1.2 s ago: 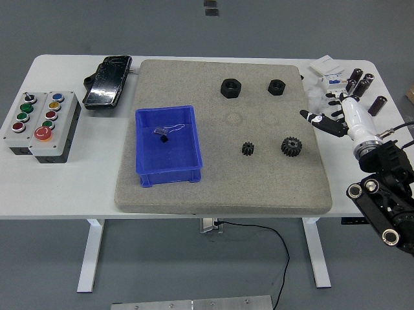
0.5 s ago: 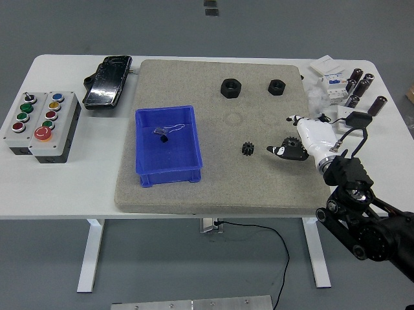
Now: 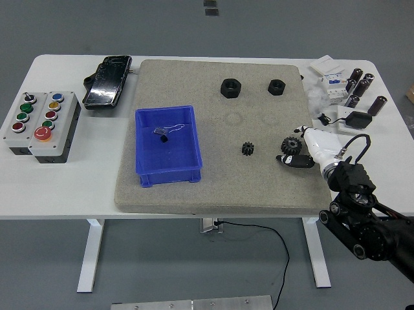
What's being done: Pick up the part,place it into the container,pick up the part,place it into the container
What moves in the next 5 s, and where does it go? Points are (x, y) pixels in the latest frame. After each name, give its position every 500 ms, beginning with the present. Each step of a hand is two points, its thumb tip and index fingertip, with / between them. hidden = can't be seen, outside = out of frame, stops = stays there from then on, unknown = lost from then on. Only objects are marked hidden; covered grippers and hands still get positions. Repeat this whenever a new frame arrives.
large black gear: (292, 147) (291, 146) (282, 139) (239, 125) (187, 130) (167, 148) (154, 150) stops
white and black robot hand: (277, 158)/(294, 131) (283, 153)/(293, 137) (275, 146)/(285, 130) (232, 134)/(240, 115) (183, 140)/(186, 119) (169, 155)/(174, 129) (189, 132)/(201, 104) (220, 138)/(233, 116) (237, 152)/(247, 137) (244, 155)/(248, 142) (246, 155)/(249, 142)

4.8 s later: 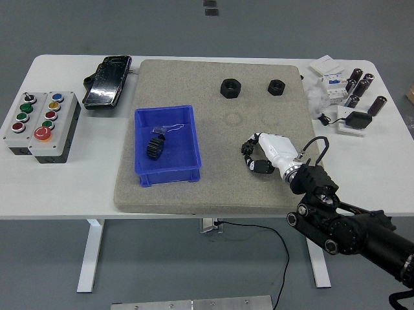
small black gear: (248, 149) (247, 148) (241, 141) (210, 126) (182, 131) (182, 149) (177, 147) stops
white and black robot hand: (246, 156)/(248, 142) (246, 154)/(249, 141) (241, 148)/(241, 135) (210, 132)/(211, 119) (179, 136)/(178, 116) (176, 146)/(178, 116) (209, 121)/(217, 95) (294, 102)/(301, 87) (378, 117)/(375, 98) (400, 115)/(395, 99) (400, 112)/(396, 93)

